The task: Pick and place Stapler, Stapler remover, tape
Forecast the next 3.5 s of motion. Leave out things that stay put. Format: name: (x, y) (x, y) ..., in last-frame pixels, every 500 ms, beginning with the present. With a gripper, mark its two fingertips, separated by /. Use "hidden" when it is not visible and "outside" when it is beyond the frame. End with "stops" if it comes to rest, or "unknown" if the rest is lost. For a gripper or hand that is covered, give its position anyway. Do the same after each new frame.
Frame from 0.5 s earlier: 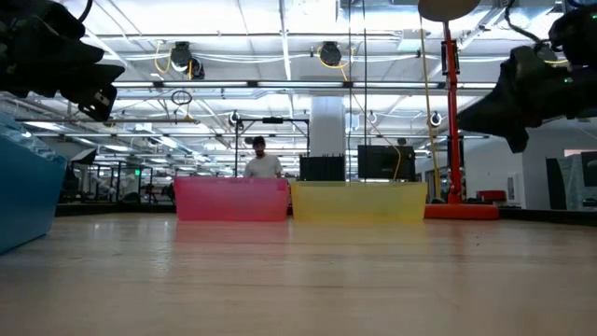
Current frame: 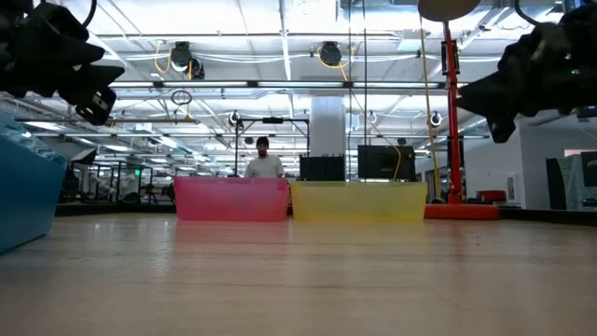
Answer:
robot's right gripper: (455, 109)/(454, 117) (469, 68)/(462, 79) stops

